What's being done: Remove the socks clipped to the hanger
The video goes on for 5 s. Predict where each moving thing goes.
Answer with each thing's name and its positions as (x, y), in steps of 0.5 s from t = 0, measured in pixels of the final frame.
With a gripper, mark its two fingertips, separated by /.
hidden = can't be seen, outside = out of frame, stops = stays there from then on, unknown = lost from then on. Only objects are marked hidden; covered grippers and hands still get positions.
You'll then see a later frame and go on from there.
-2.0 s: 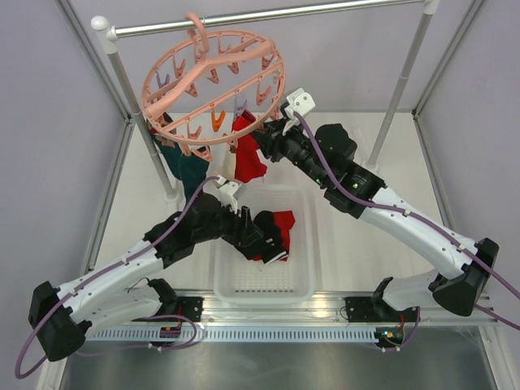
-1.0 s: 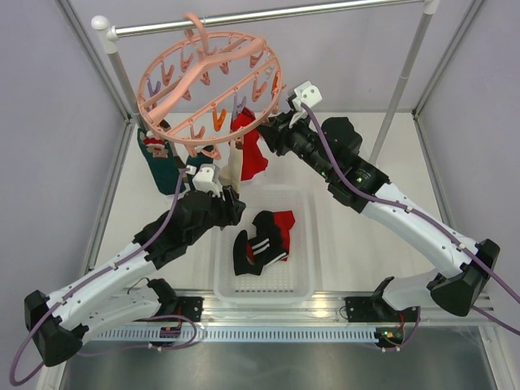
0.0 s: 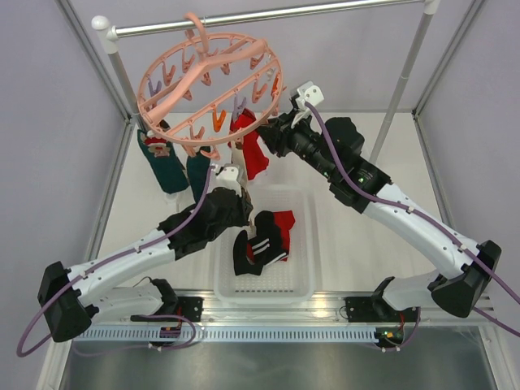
red sock: (249, 145) (248, 146) (245, 146) (242, 145) (242, 145) (241, 145) (240, 144) (240, 143) (240, 141) (242, 139) (246, 133)
cream and brown sock: (241, 180) (252, 184) (255, 185) (255, 184) (255, 184) (255, 184) (254, 184) (255, 199) (267, 222) (269, 234) (269, 233)
green Christmas sock: (198, 175) (199, 179) (201, 179) (201, 179) (201, 179) (201, 179) (200, 177) (200, 175) (204, 175) (212, 176) (233, 177)
green Christmas sock: (163, 161) (165, 167) (168, 162) (166, 165) (168, 161) (166, 166) (166, 159) (166, 160) (169, 160) (172, 164) (184, 172)
beige and brown striped sock: (163, 146) (165, 149) (166, 149) (165, 150) (166, 149) (166, 150) (166, 146) (166, 145) (166, 145) (168, 151) (172, 161)
robot's left gripper: (251, 206)/(251, 206) (263, 207)/(263, 207) (269, 206)/(269, 206) (270, 206)/(270, 206) (270, 206)/(270, 206) (271, 207)/(271, 207) (272, 208)/(272, 208) (273, 207)/(273, 207) (272, 212)/(272, 212) (262, 222)/(274, 225) (267, 220)/(279, 226)
robot's right gripper: (257, 125)/(263, 122) (265, 143)/(277, 136) (257, 159)/(266, 151) (244, 158)/(255, 149) (235, 153)/(248, 143) (232, 147)/(249, 136) (236, 142)/(240, 140) (238, 138)/(242, 136) (241, 135)/(245, 132) (243, 134)/(247, 132) (260, 123)/(263, 122)

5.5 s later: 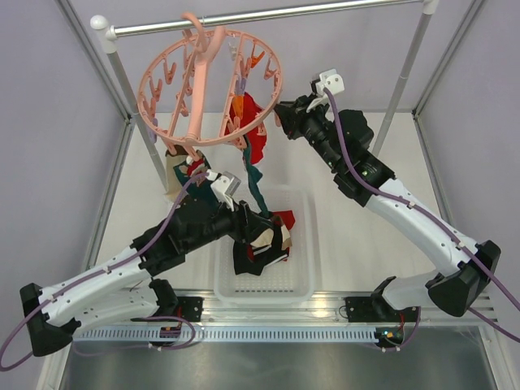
green Christmas sock: (254, 179) (237, 176) (243, 179) (244, 179) (239, 175) (238, 175) (246, 173) (254, 174) stops
green Christmas sock: (196, 180) (185, 176) (187, 179) (188, 180) (189, 181) (189, 178) (195, 184) (201, 184) stops
beige and brown striped sock: (176, 172) (169, 175) (171, 179) (171, 178) (170, 173) (172, 176) (176, 178) (180, 182) stops
robot's left gripper: (259, 215)/(271, 222) (241, 205)/(256, 207) (228, 206)/(244, 205) (238, 204)/(254, 205) (235, 204)/(251, 204) (245, 200)/(245, 200) (267, 203)/(267, 203) (275, 201)/(275, 201) stops
robot's right gripper: (276, 104)/(279, 103) (273, 106)/(276, 105) (273, 107)/(275, 106) (272, 107)/(275, 106) (273, 107)/(275, 106) (272, 108)/(275, 107) (277, 120)/(285, 117) (273, 131)/(288, 122) (255, 170)/(265, 155) (244, 158)/(256, 144) (239, 156)/(253, 140)

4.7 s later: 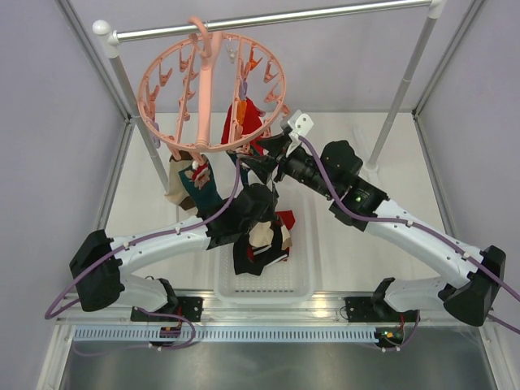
pink round clip hanger: (212, 91) (212, 91) (212, 90) (210, 87) (210, 85) (209, 83) (209, 80) stops
red sock: (243, 129) (244, 129) (243, 128) (241, 127) (240, 128) (240, 123) (239, 117) stops
green Christmas sock: (253, 174) (254, 174) (253, 180) (249, 196) (247, 197) stops
green Christmas sock: (201, 186) (201, 186) (201, 184) (198, 180) (203, 180) (210, 177) (219, 175) (222, 173) stops
beige and brown striped sock: (180, 182) (179, 182) (179, 181) (179, 177) (184, 181) (190, 176) (198, 173) stops
robot's left gripper: (276, 200)/(276, 200) (276, 200)/(276, 200) (278, 202)/(278, 202) (277, 203)/(277, 203) (279, 212)/(279, 212) (267, 208)/(278, 212) (237, 202)/(249, 205) (222, 202)/(237, 203) (220, 205)/(237, 205) (232, 195)/(232, 195) (247, 193)/(252, 193)
robot's right gripper: (242, 157)/(255, 142) (237, 155)/(252, 139) (237, 147)/(246, 137) (242, 139)/(244, 137) (247, 135)/(249, 133) (254, 128)/(256, 126) (266, 112)/(269, 110) stops

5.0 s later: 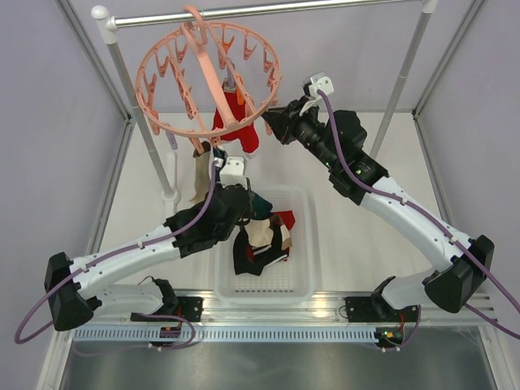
pink round clip hanger: (208, 79) (208, 80) (207, 80) (207, 80) (207, 80) (208, 81) (211, 90) (211, 92) (210, 91) (210, 94) (212, 97)
red sock: (236, 116) (237, 115) (236, 117) (236, 116) (236, 118) (235, 117) (236, 124) (239, 128) (236, 124) (238, 127) (239, 129)
green Christmas sock: (225, 175) (221, 174) (225, 173) (225, 173) (222, 173) (223, 173) (238, 175) (250, 176) (256, 176) stops
beige and brown striped sock: (201, 172) (201, 172) (198, 173) (198, 174) (199, 174) (200, 174) (205, 178) (201, 178) (201, 176) (195, 174) (190, 176)
robot's left gripper: (249, 193)/(252, 193) (226, 199)/(240, 199) (221, 201)/(237, 200) (222, 191)/(243, 190) (218, 183)/(239, 181) (236, 178)/(236, 178) (260, 187)/(260, 187) (267, 184)/(267, 184) (270, 184)/(270, 184) (266, 183)/(271, 185) (246, 193)/(260, 199)
robot's right gripper: (265, 111)/(268, 110) (264, 112)/(267, 111) (263, 111)/(265, 110) (263, 111)/(266, 109) (263, 111)/(266, 109) (263, 112)/(267, 110) (266, 147)/(283, 137) (274, 187)/(288, 172) (258, 200)/(270, 186) (262, 188)/(262, 188) (268, 175)/(268, 175)

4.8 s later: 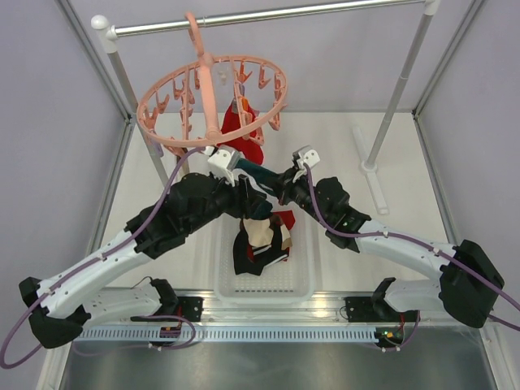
red sock: (241, 132) (236, 121) (242, 130) (241, 132) (241, 132) (244, 135) (245, 135) (247, 135) (246, 133) (244, 131) (246, 128)
green Christmas sock: (257, 173) (258, 175) (258, 178) (256, 181) (251, 183) (244, 184) (242, 181) (243, 179) (248, 173) (253, 180) (260, 207)
beige and brown striped sock: (184, 174) (202, 179) (211, 189) (209, 197) (204, 195) (201, 203) (198, 200) (198, 202) (197, 188) (200, 194) (202, 189)
robot's left gripper: (251, 188)/(265, 194) (233, 191)/(245, 195) (217, 174)/(232, 175) (214, 161)/(230, 161) (211, 159)/(227, 158) (205, 156)/(219, 154) (203, 156)/(214, 154) (204, 154)/(212, 153) (207, 152)/(214, 151) (210, 152)/(217, 151) (217, 152)/(224, 151)
robot's right gripper: (267, 176)/(267, 176) (271, 176)/(271, 176) (268, 178)/(268, 178) (266, 181)/(266, 181) (266, 185)/(266, 185) (264, 183)/(264, 183) (267, 182)/(267, 182) (269, 181)/(269, 181) (272, 178)/(272, 178) (281, 181)/(281, 181) (273, 188)/(274, 188)

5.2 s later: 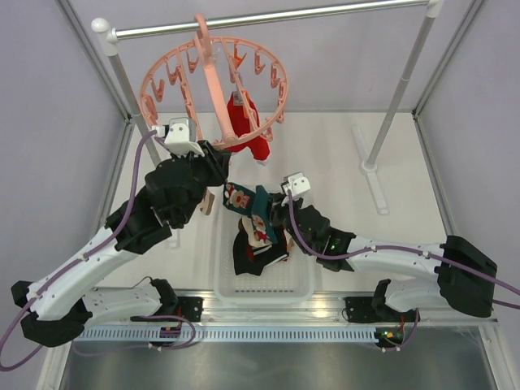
green Christmas sock: (262, 216) (256, 222) (254, 225) (257, 231) (242, 233) stops
beige and brown striped sock: (203, 187) (209, 192) (210, 185) (210, 191) (210, 188) (212, 188) (214, 185) (220, 180) (233, 175) (236, 175) (243, 175)
robot's left gripper: (221, 151)/(228, 151) (229, 147)/(236, 147) (230, 146)/(237, 146) (232, 145)/(238, 145) (232, 145)/(238, 145) (236, 144)/(243, 144) (238, 146)/(244, 147) (238, 150)/(248, 151) (245, 157)/(258, 164) (225, 161)/(233, 166) (227, 167)/(235, 169)
robot's right gripper: (263, 196)/(268, 194) (251, 201)/(266, 193) (251, 205)/(267, 195) (257, 216)/(274, 204) (266, 227)/(283, 214) (223, 221)/(239, 203) (203, 204)/(208, 200) (221, 186)/(221, 186) (232, 184)/(232, 184) (240, 184)/(240, 184) (248, 183)/(248, 183)

